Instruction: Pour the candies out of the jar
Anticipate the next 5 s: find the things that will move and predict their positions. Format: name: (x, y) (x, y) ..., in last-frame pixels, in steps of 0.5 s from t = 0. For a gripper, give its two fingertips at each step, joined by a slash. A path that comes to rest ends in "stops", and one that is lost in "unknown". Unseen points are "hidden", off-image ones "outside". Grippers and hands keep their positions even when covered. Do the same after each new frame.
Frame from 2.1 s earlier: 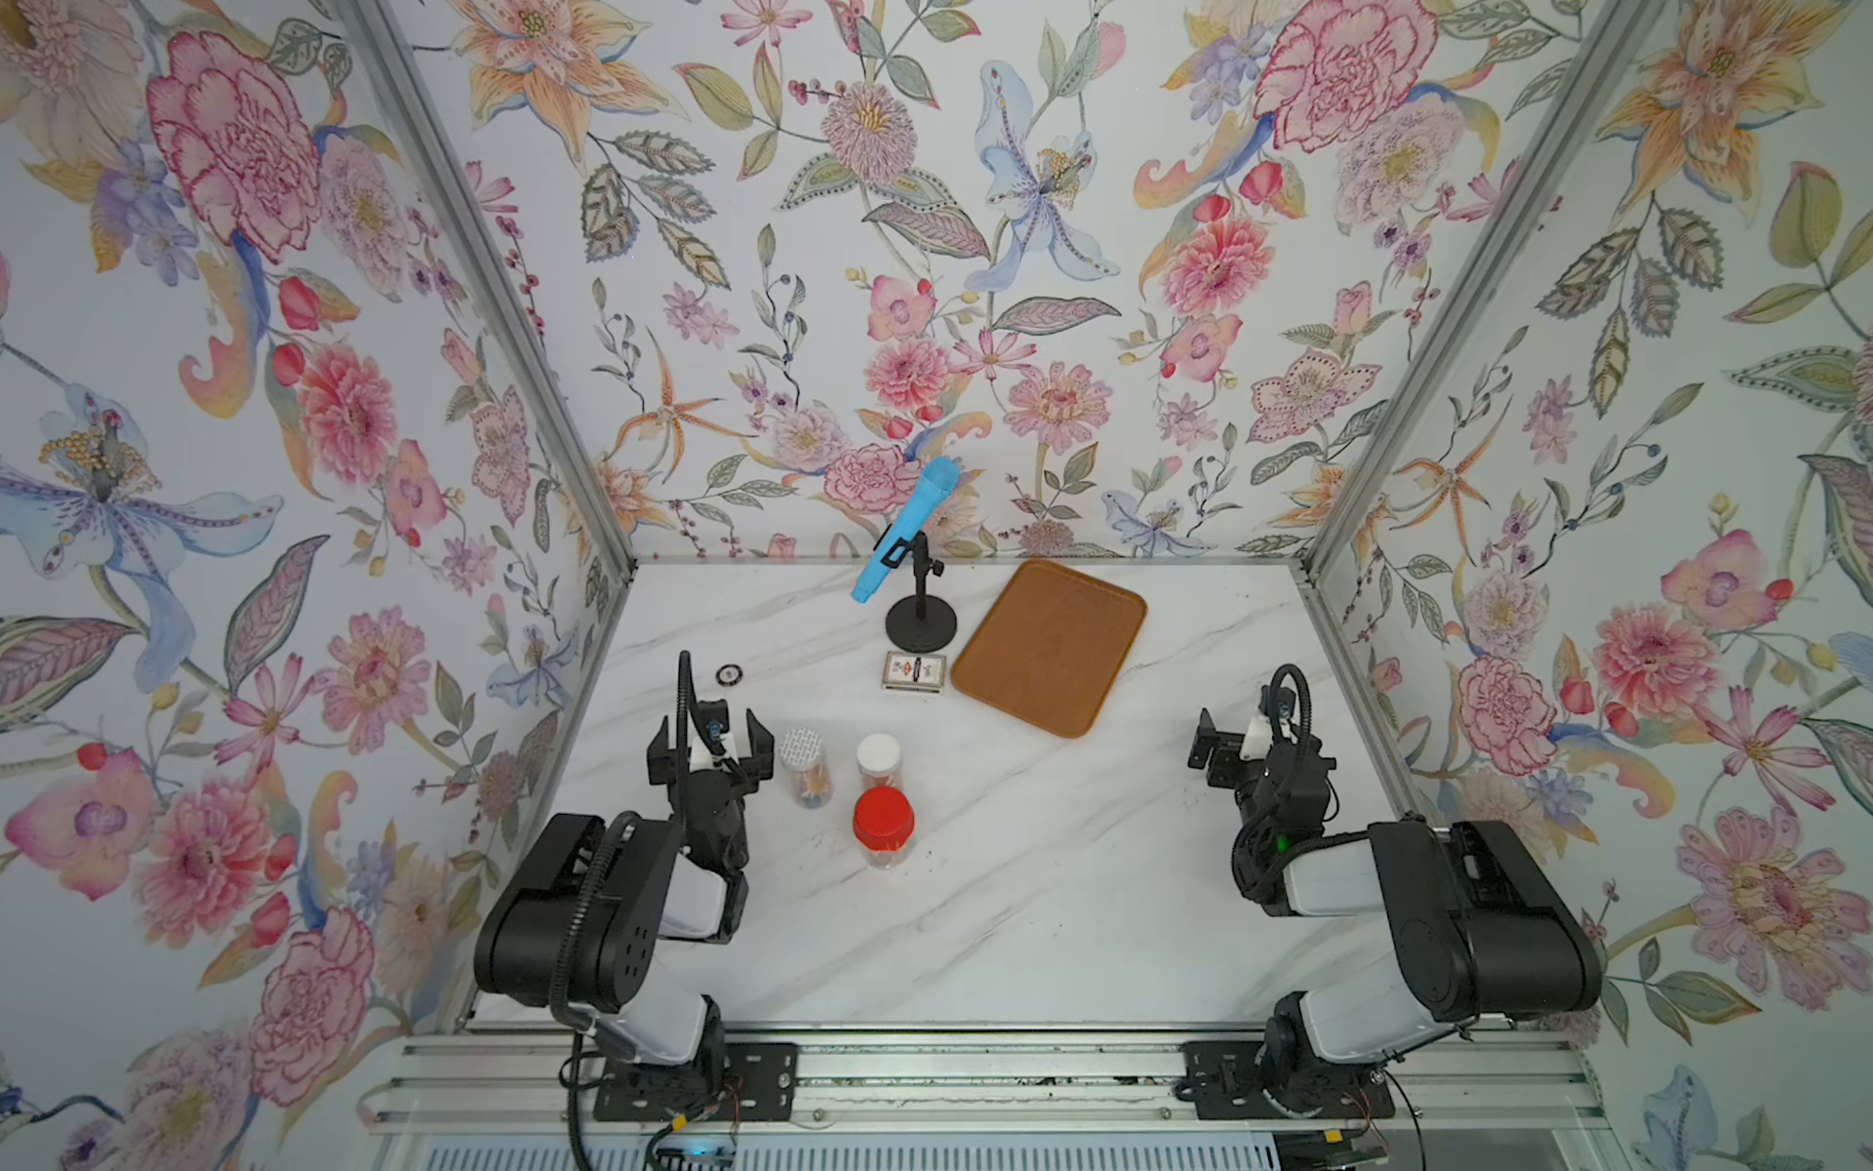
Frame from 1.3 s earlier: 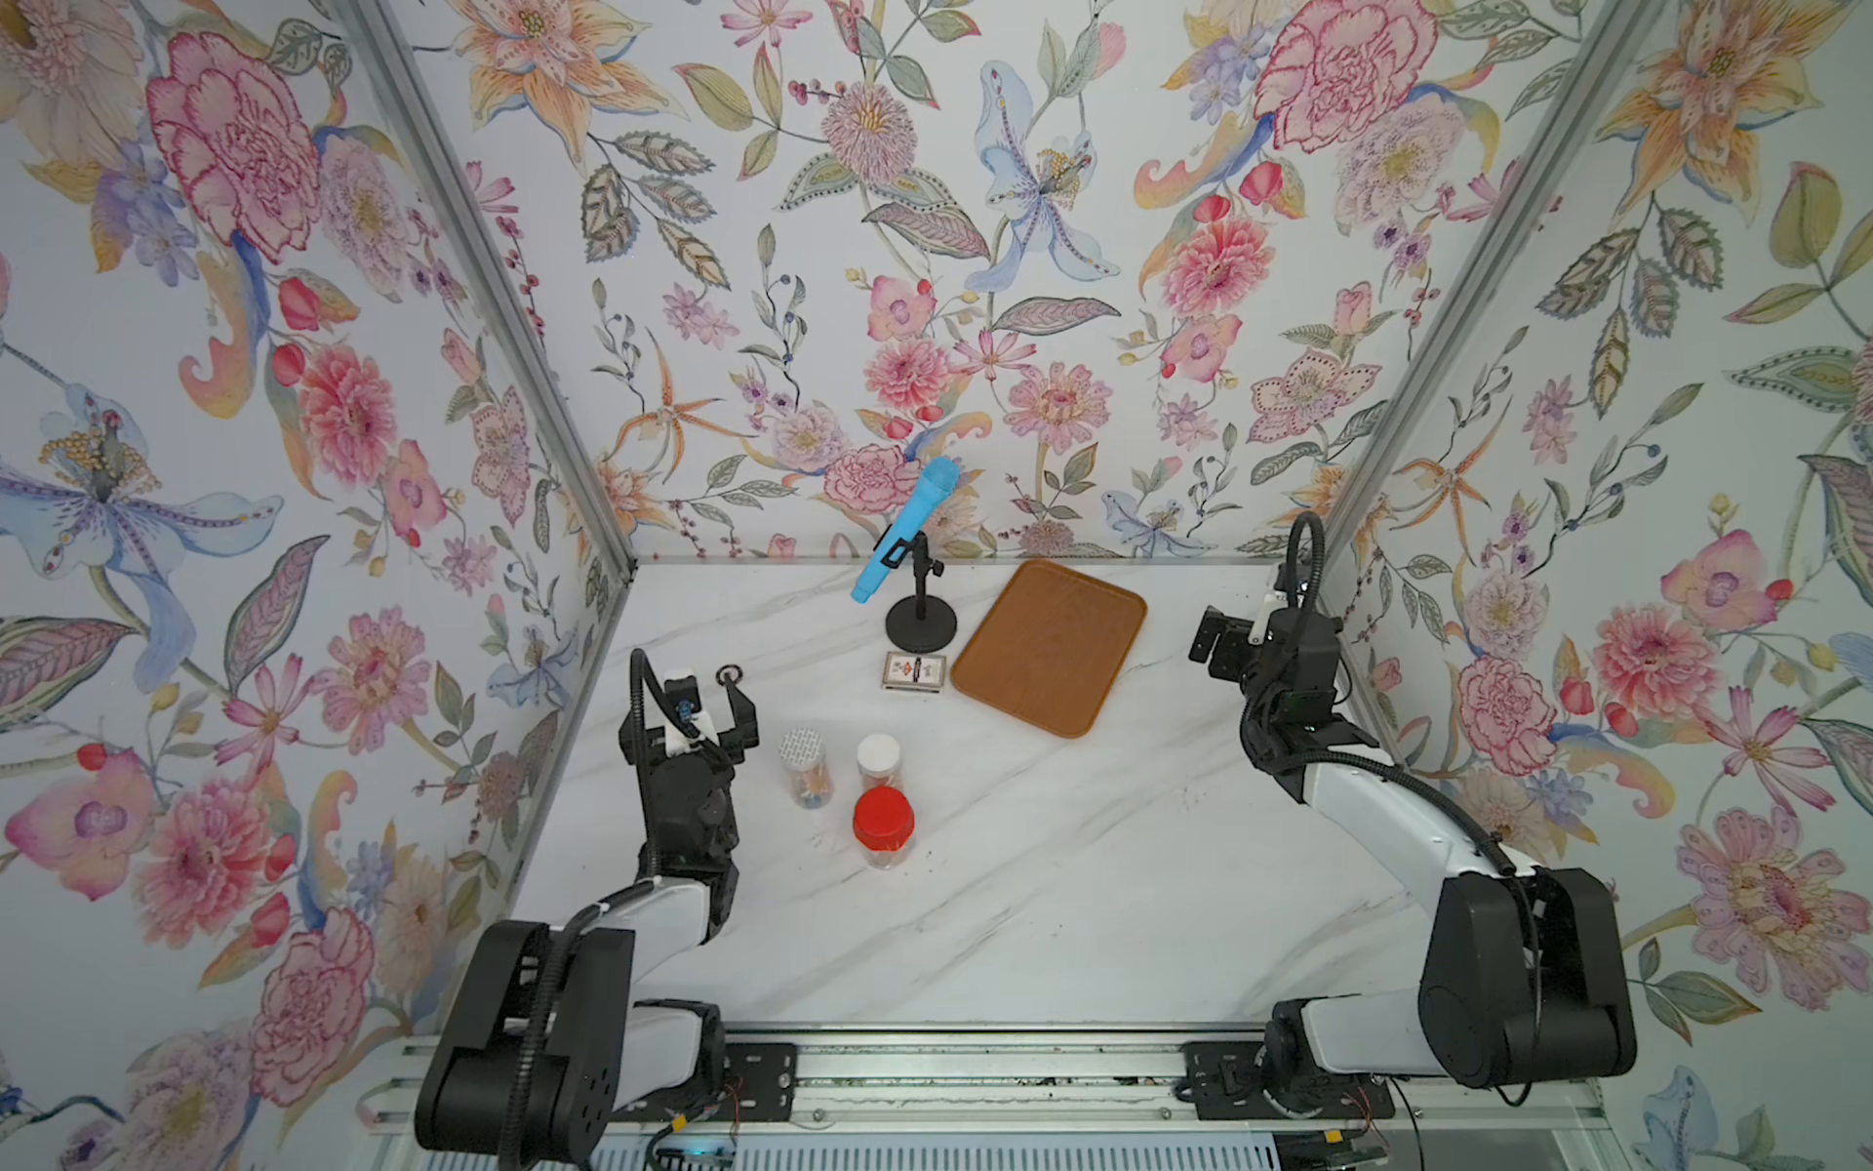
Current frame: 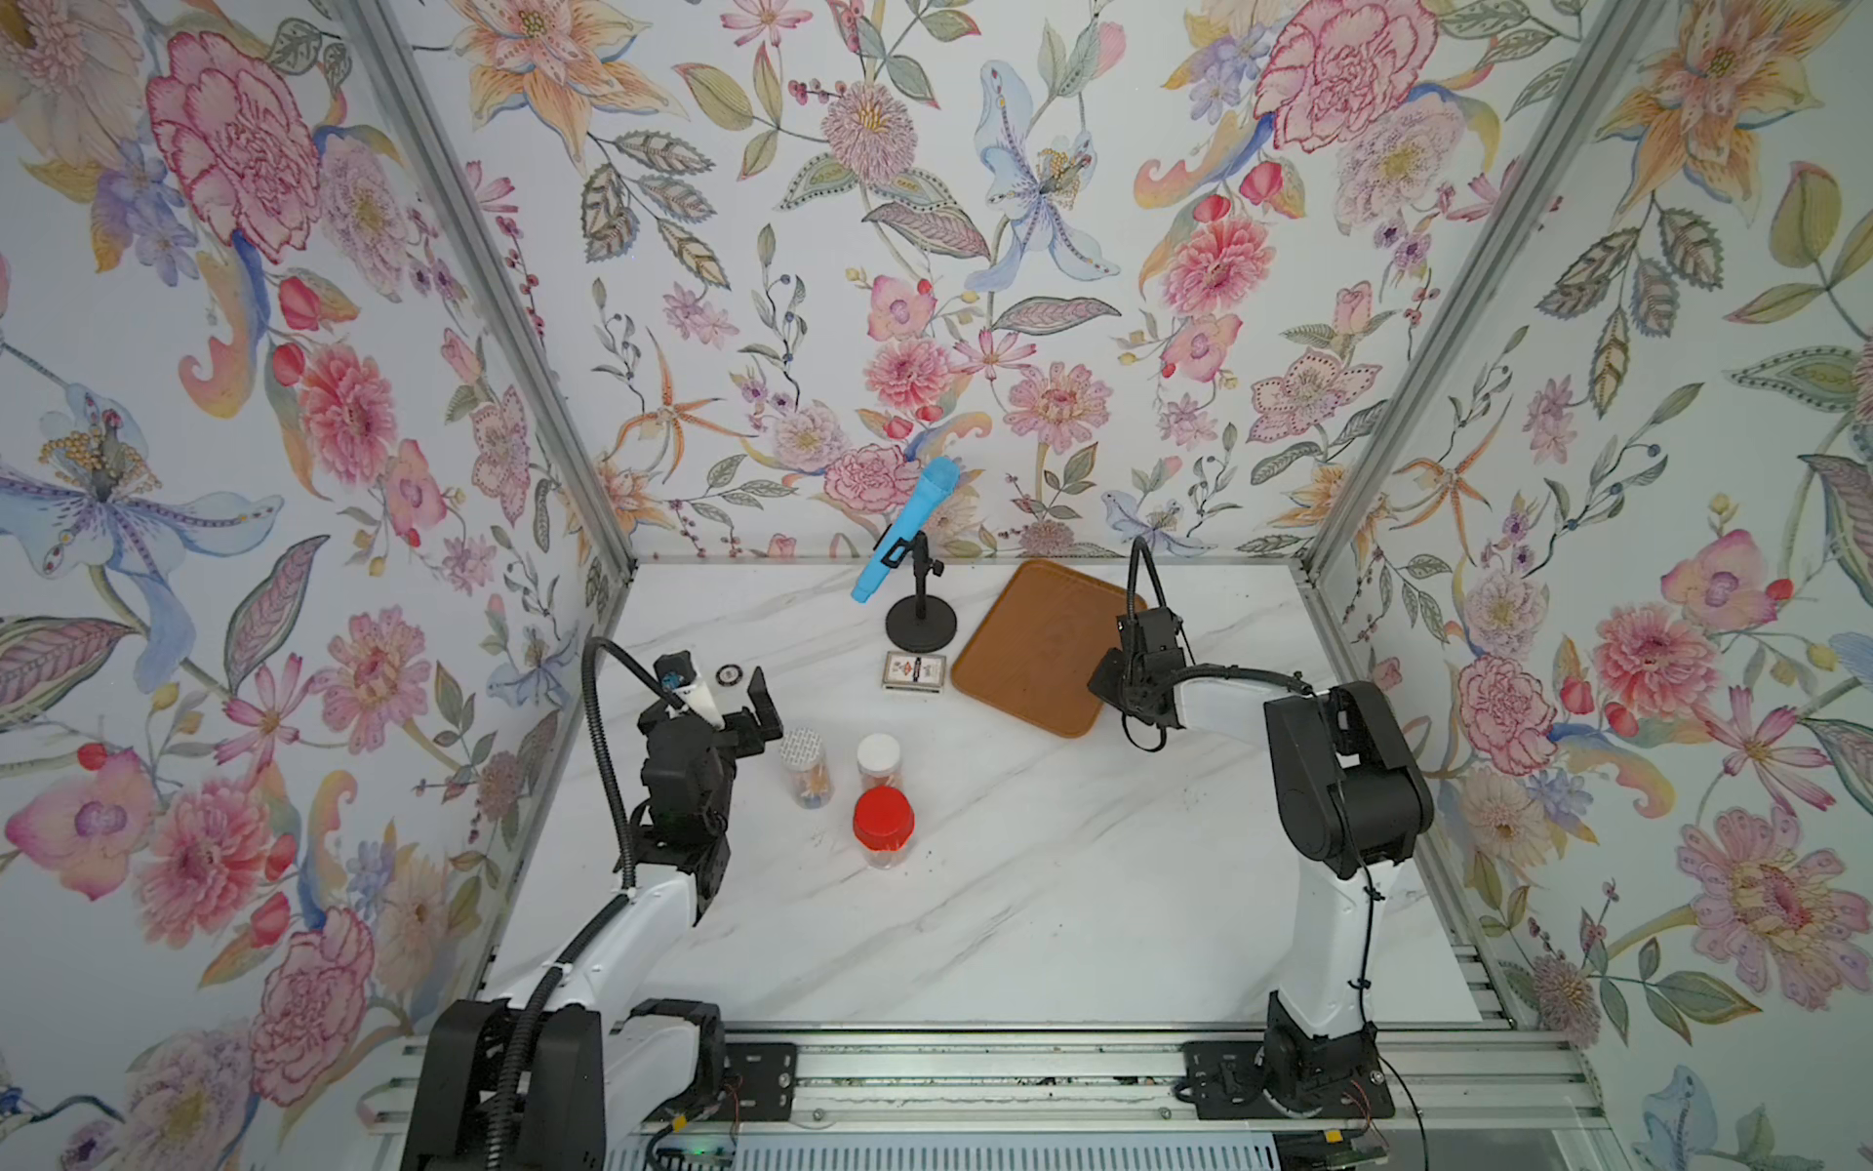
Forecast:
brown wooden tray: (1048, 647) (1056, 706) (1064, 770) (1068, 799) stops
clear candy jar with white lid: (878, 764) (878, 764) (878, 764) (878, 764) (878, 764) (878, 764) (878, 764) (926, 741) (986, 670) stops
robot's left gripper: (680, 688)/(758, 672) (680, 691)/(758, 675) (689, 686)/(764, 669) (690, 686)/(766, 669) (691, 713)/(765, 696) (680, 725)/(754, 702) (681, 719)/(756, 698) (752, 689)/(821, 693) (869, 660)/(930, 702) (932, 635)/(981, 693) (944, 641)/(988, 699)
robot's right gripper: (1106, 681)/(1113, 686) (1133, 700)/(1135, 701) (1148, 802)/(1150, 803) (1058, 737)/(1110, 733) (853, 760)/(907, 724) (847, 761)/(892, 732) (860, 757)/(894, 737) (906, 717)/(941, 704) (991, 631)/(1020, 629) stops

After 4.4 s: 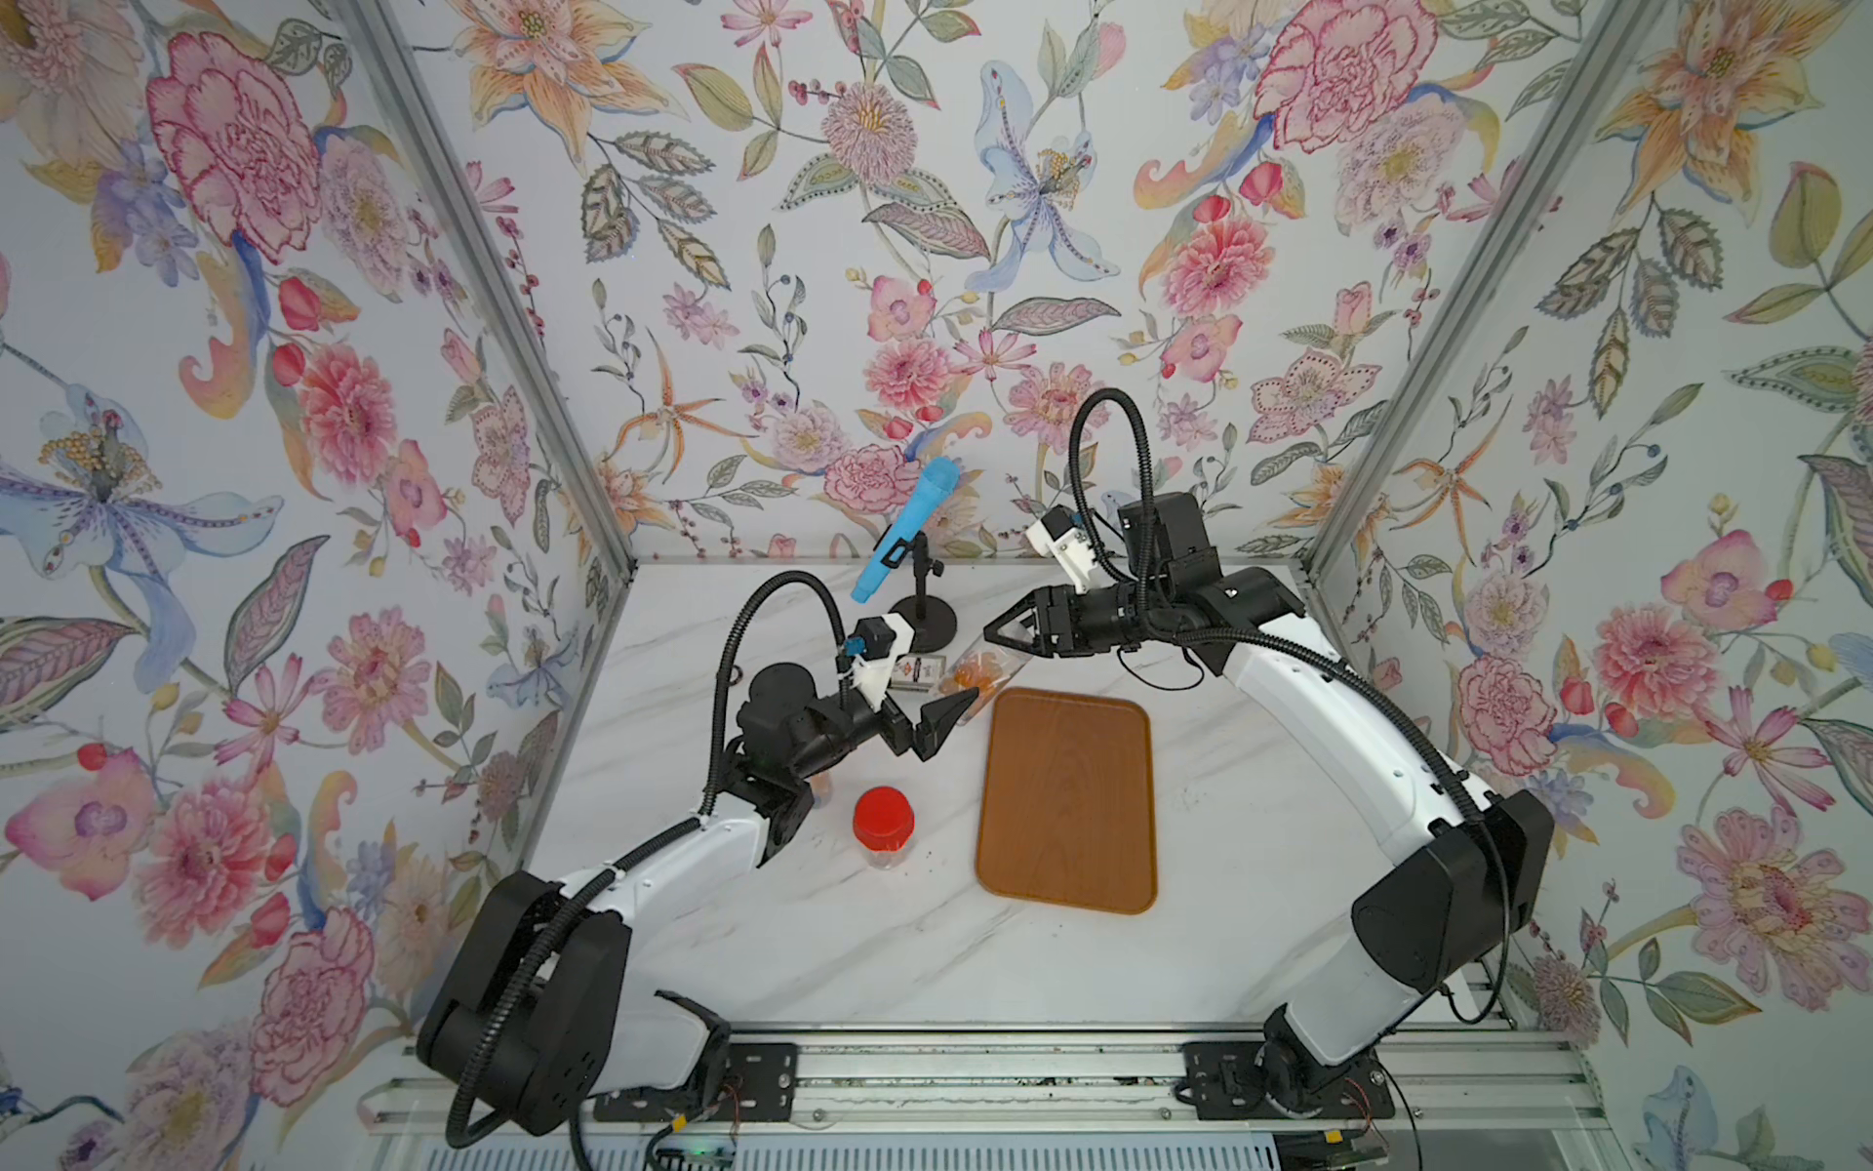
clear candy jar with white lid: (983, 670) (978, 665) (975, 665) (972, 665) (969, 665) (954, 661) (939, 658) (931, 654) (931, 653) (948, 650) (966, 662)
robot's left gripper: (927, 635)/(977, 692) (944, 641)/(988, 699) (953, 652)/(986, 699) (955, 655)/(986, 699) (956, 659)/(982, 695) (925, 660)/(958, 690) (913, 653)/(951, 679) (912, 653)/(950, 679) (913, 652)/(951, 678) (945, 649)/(974, 679) (968, 659)/(990, 694)
robot's right gripper: (987, 634)/(1010, 635) (990, 624)/(1010, 625) (985, 625)/(1005, 625) (979, 628)/(1000, 628) (972, 625)/(998, 625) (981, 617)/(1019, 631) (943, 603)/(980, 616) (929, 596)/(962, 606) (931, 591)/(956, 599) (953, 592)/(969, 589) (958, 608)/(975, 590)

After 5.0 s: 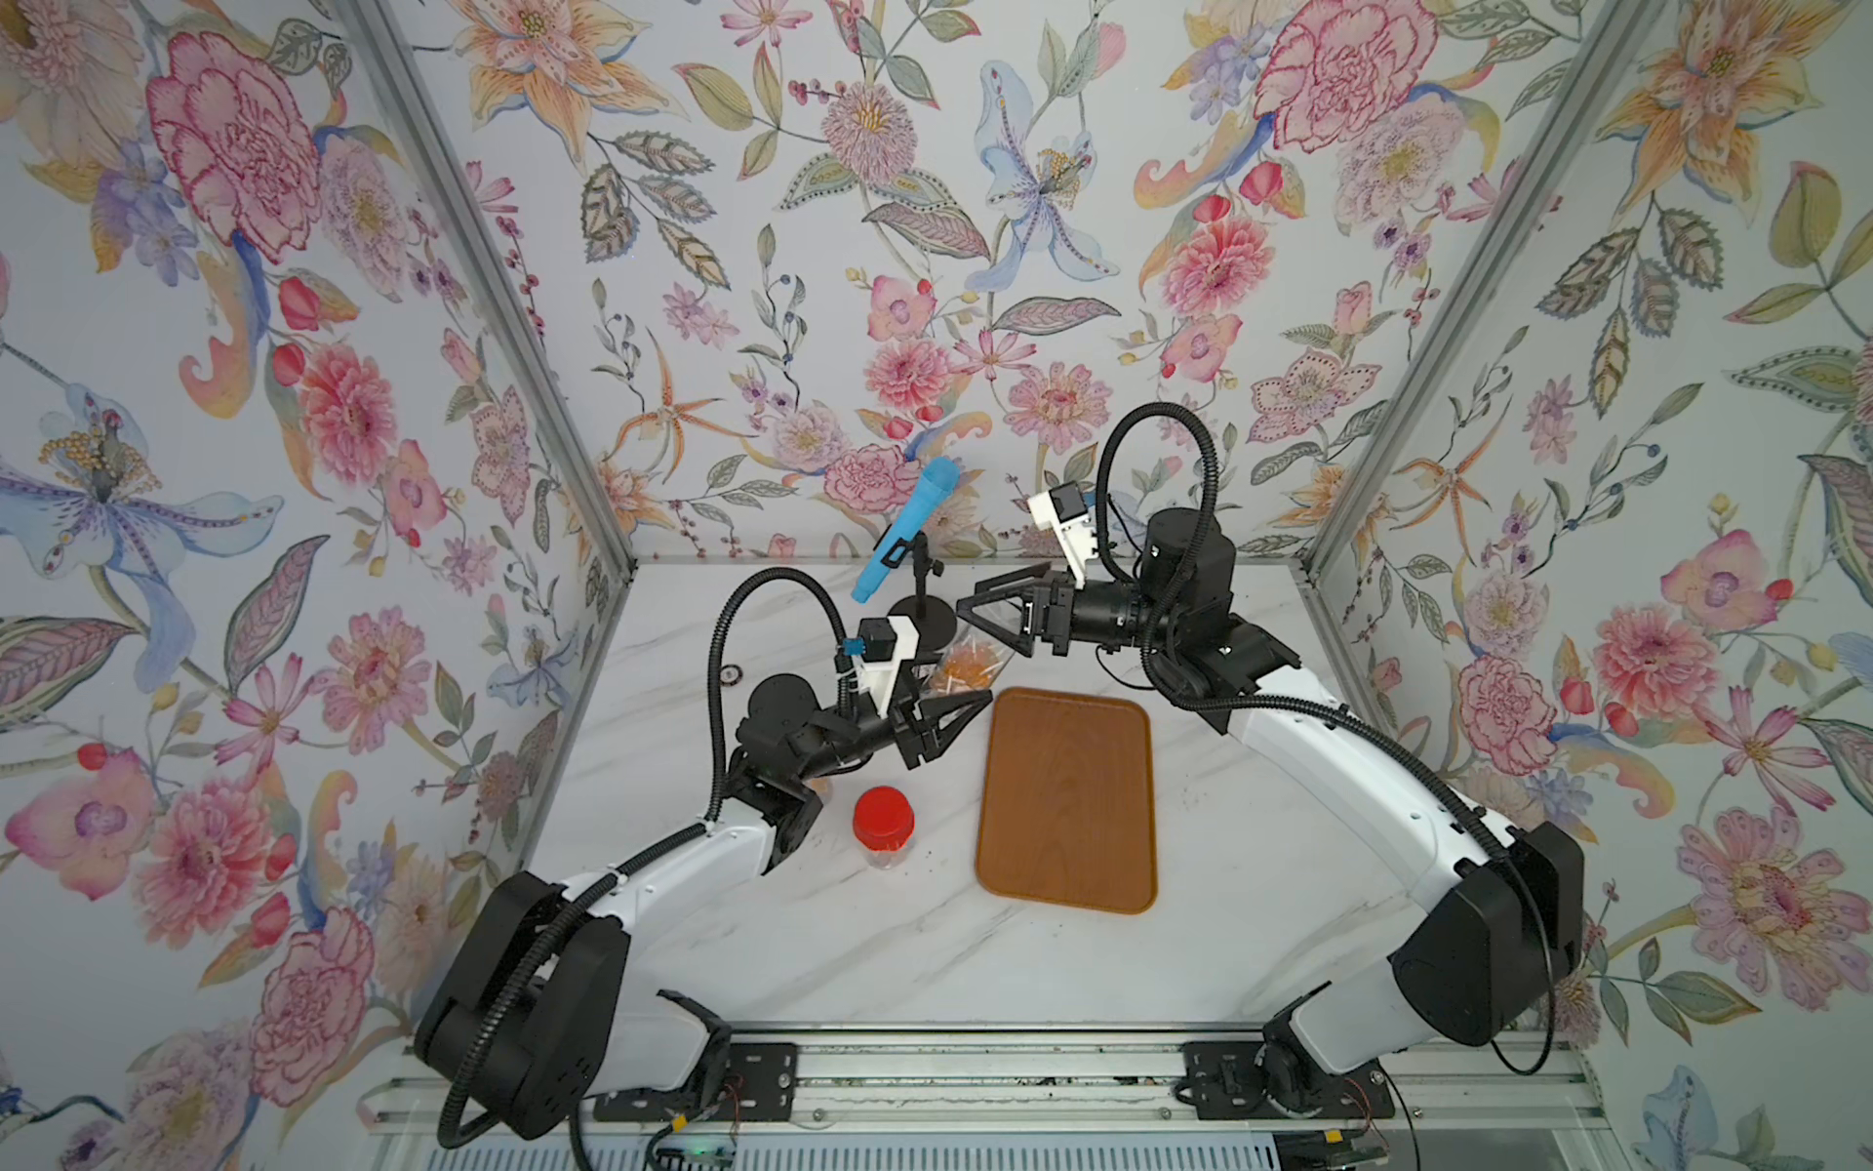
clear candy jar with white lid: (966, 662) (965, 658) (935, 653) (928, 656) (932, 654) (936, 653) (950, 659) (962, 662) (953, 655) stops
robot's left gripper: (968, 659)/(990, 694) (947, 652)/(977, 685) (917, 648)/(956, 676) (914, 650)/(953, 678) (915, 649)/(953, 677) (919, 651)/(956, 680) (951, 652)/(979, 689) (964, 663)/(989, 703) (934, 652)/(967, 684) stops
robot's right gripper: (958, 608)/(975, 590) (975, 580)/(1014, 576) (944, 583)/(985, 588) (927, 597)/(961, 600) (929, 584)/(959, 588) (930, 589)/(956, 589) (956, 605)/(966, 587) (958, 604)/(982, 577) (973, 581)/(1017, 580) (932, 601)/(971, 603) (940, 593)/(973, 597)

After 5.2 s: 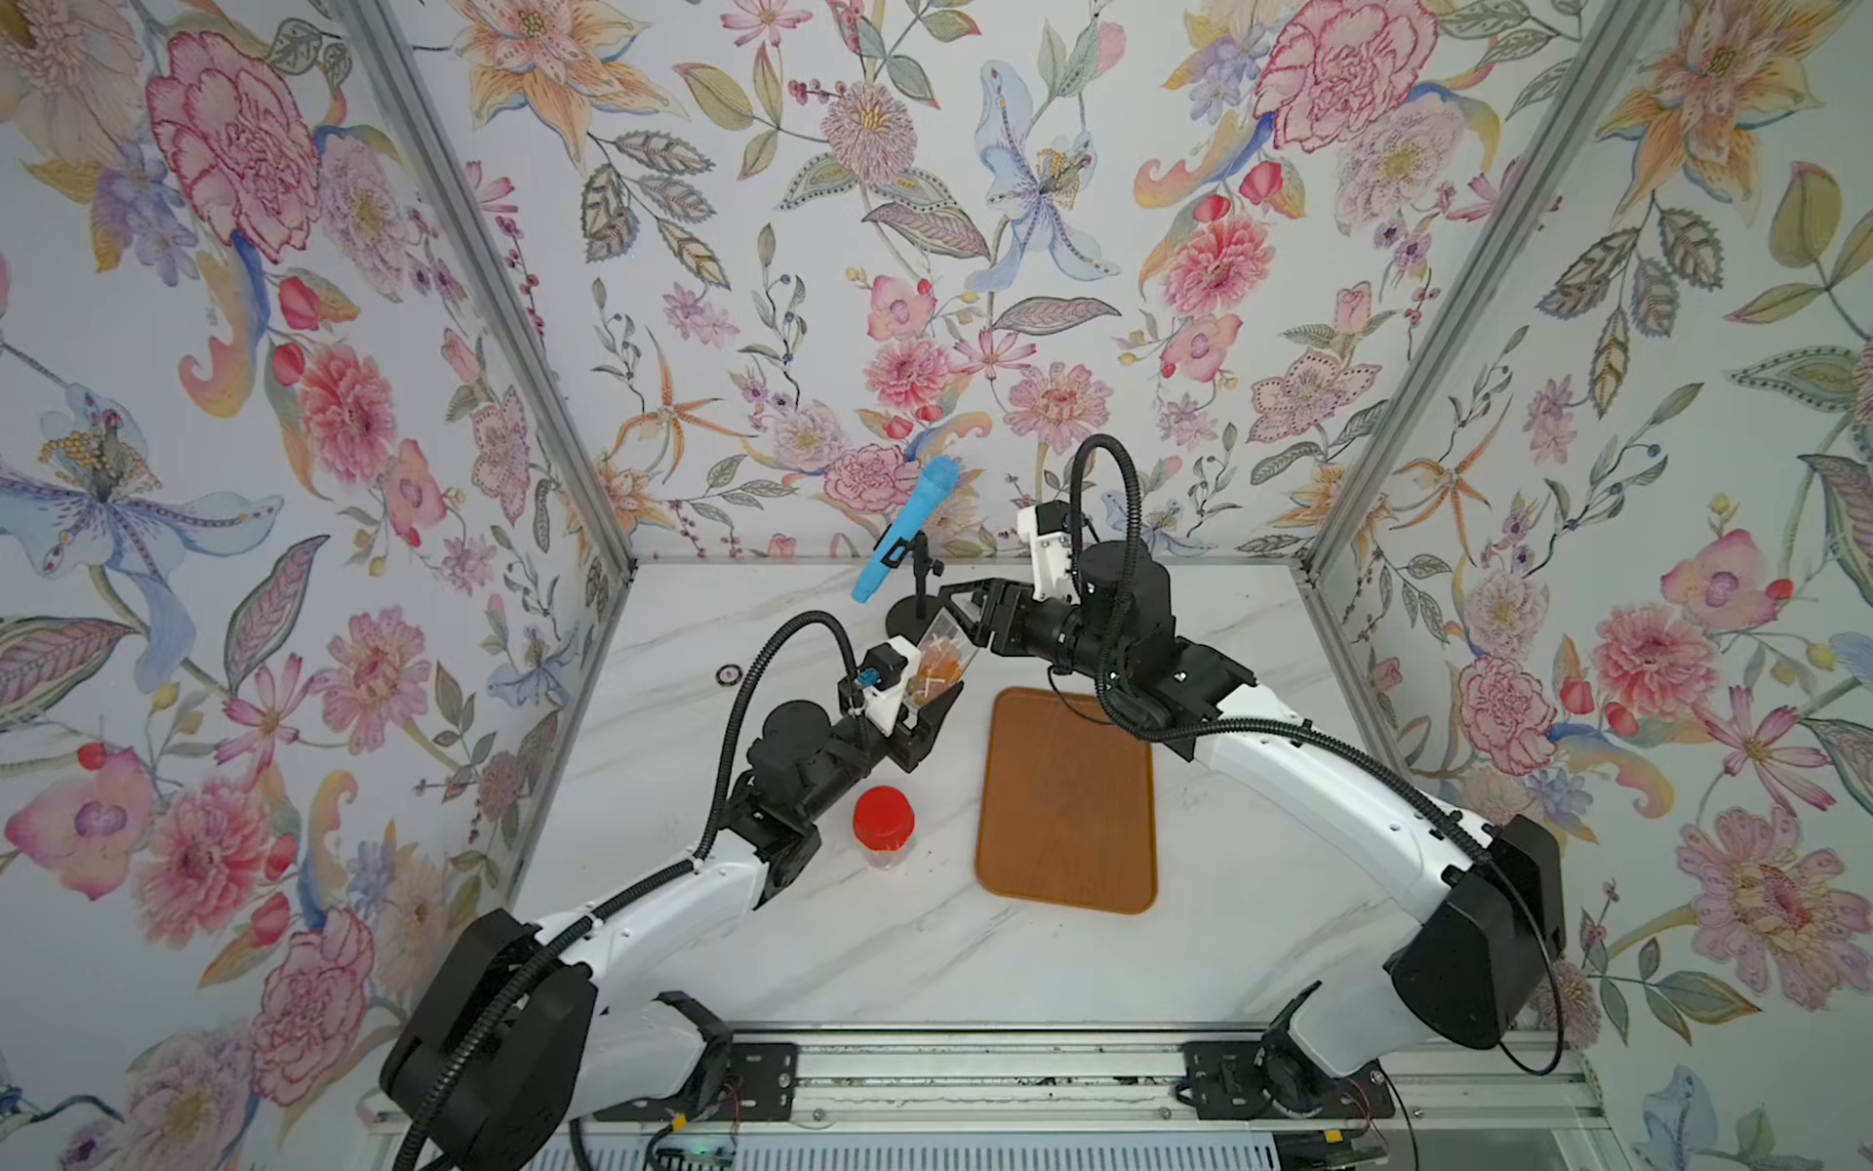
robot's right gripper: (941, 593)/(972, 597) (940, 590)/(958, 583) (945, 601)/(955, 580) (958, 576)/(993, 553) (940, 579)/(984, 570) (918, 585)/(952, 582) (920, 587)/(944, 581) (944, 601)/(953, 580) (940, 604)/(958, 573) (959, 576)/(1002, 560) (917, 600)/(954, 597)

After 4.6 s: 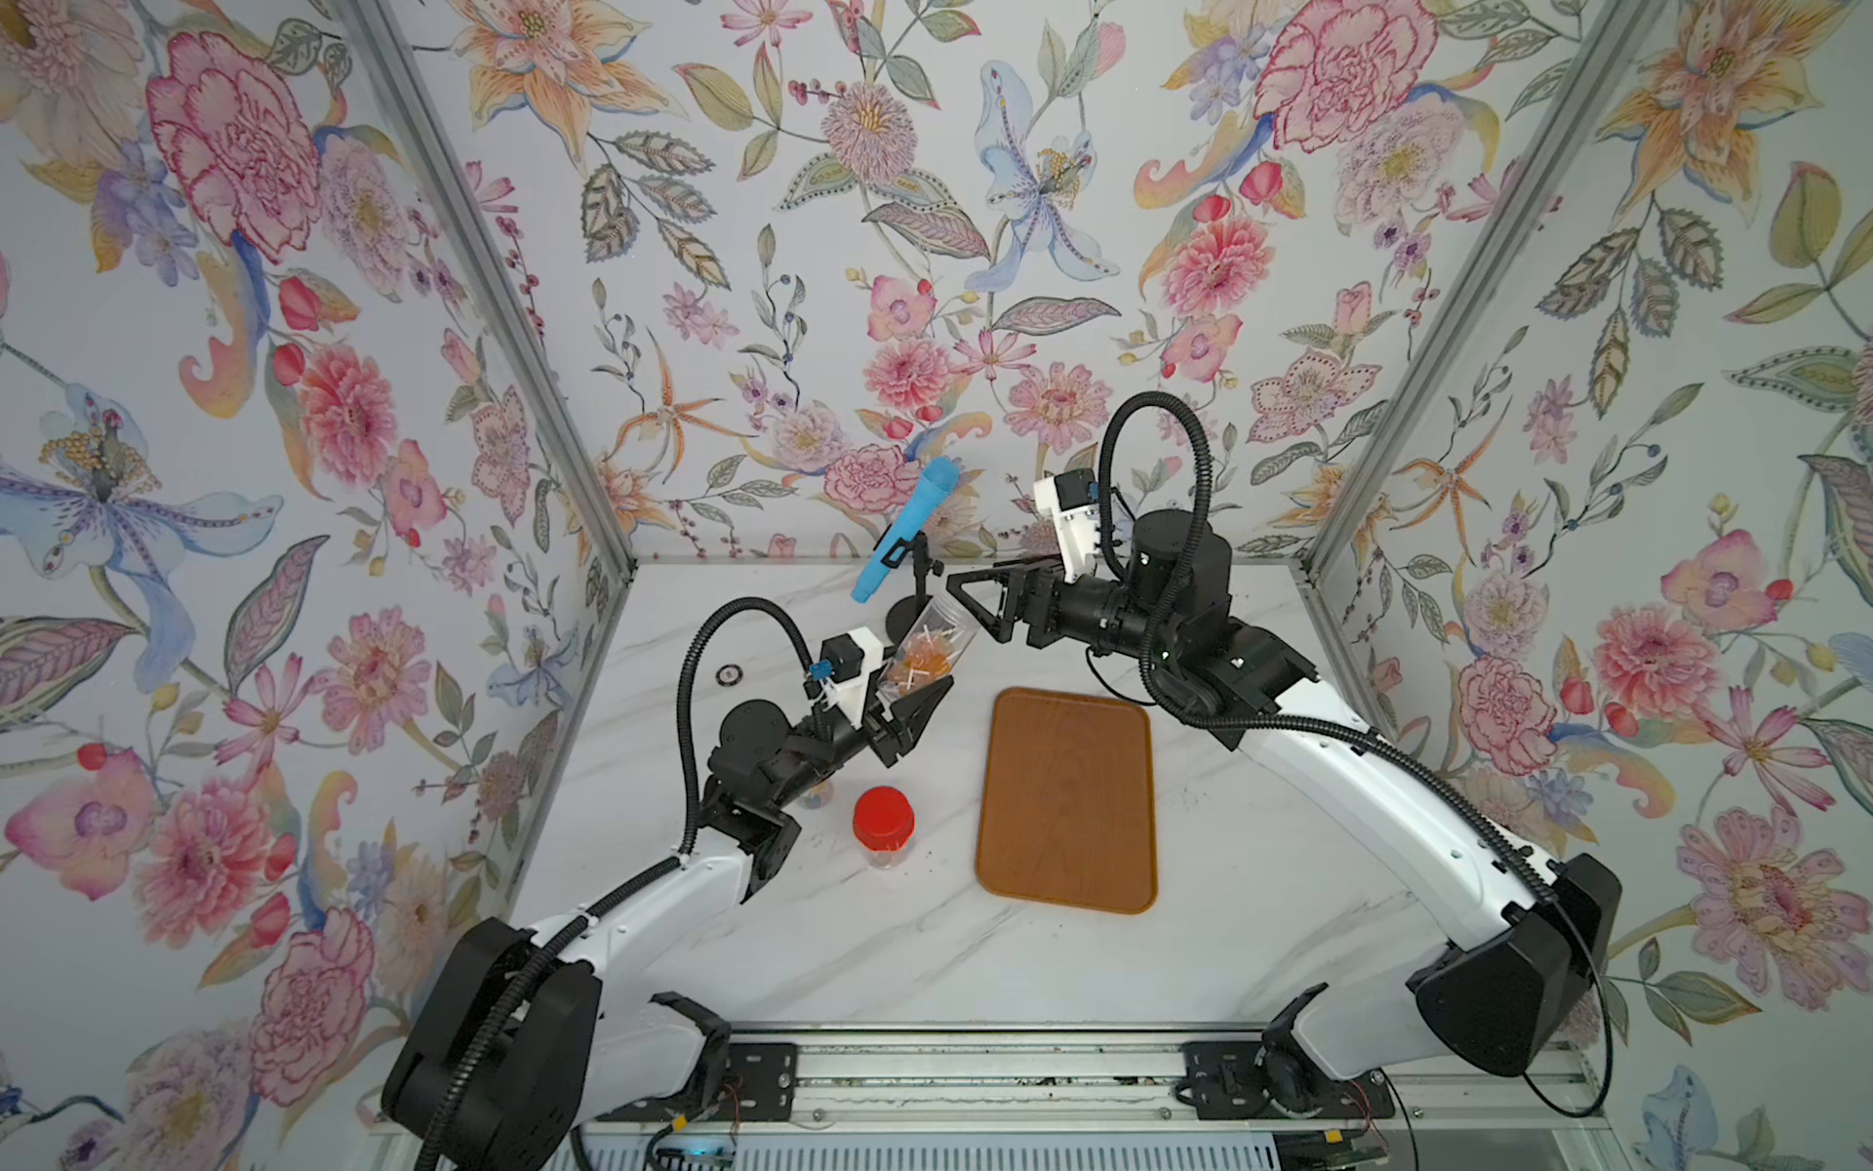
robot's right gripper: (948, 583)/(991, 571) (918, 596)/(953, 594) (920, 589)/(945, 585) (928, 602)/(936, 575) (920, 630)/(930, 591) (960, 586)/(993, 548) (917, 597)/(967, 582) (916, 584)/(958, 575) (912, 588)/(944, 582) (909, 585)/(935, 578) (927, 615)/(937, 584)

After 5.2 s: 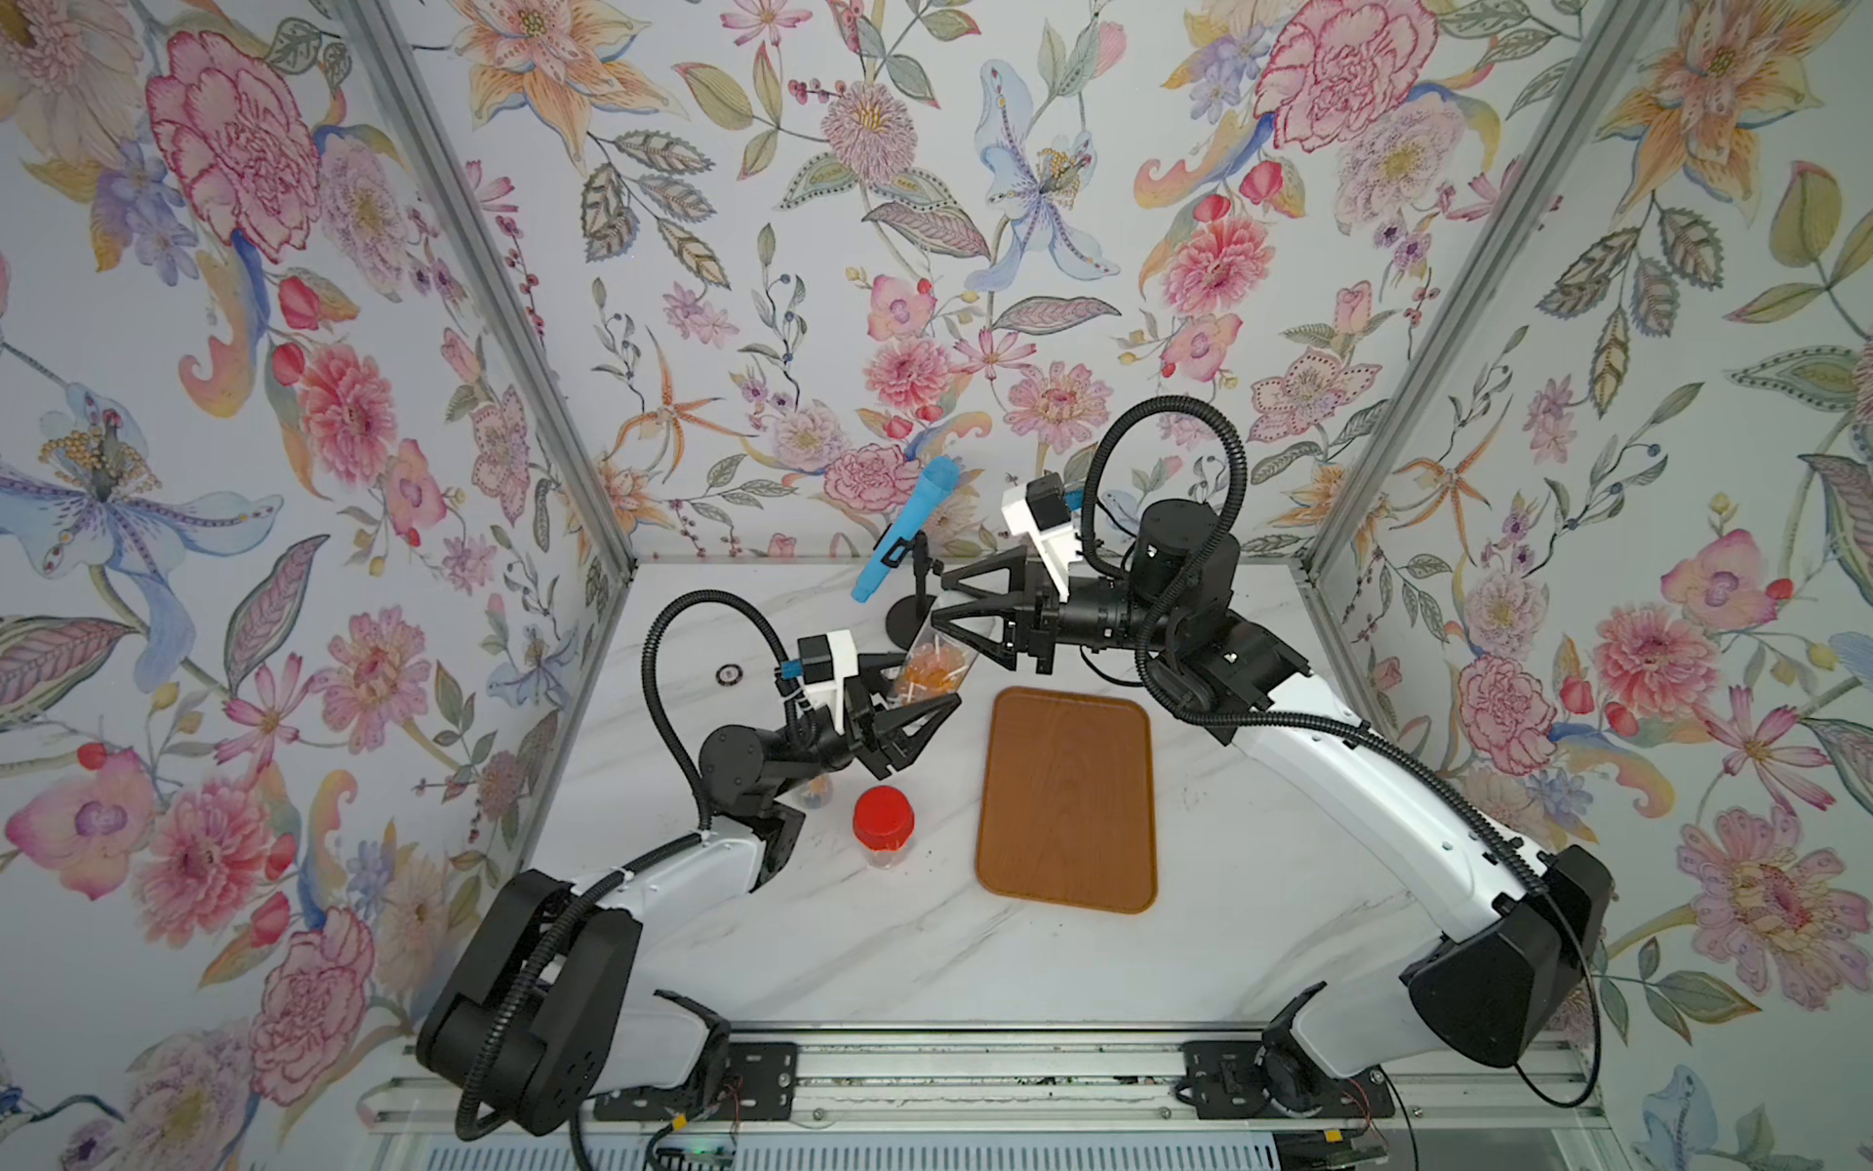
robot's left gripper: (942, 658)/(958, 699) (944, 659)/(960, 700) (916, 640)/(944, 676) (898, 640)/(933, 673) (898, 643)/(934, 675) (908, 641)/(939, 678) (924, 647)/(951, 687) stops
robot's right gripper: (931, 621)/(939, 587) (930, 637)/(946, 580) (932, 590)/(979, 560) (902, 592)/(951, 576) (897, 588)/(931, 579) (910, 597)/(926, 579) (929, 616)/(943, 591) (921, 627)/(940, 598) (931, 626)/(944, 603) (927, 621)/(941, 598) (911, 629)/(933, 597)

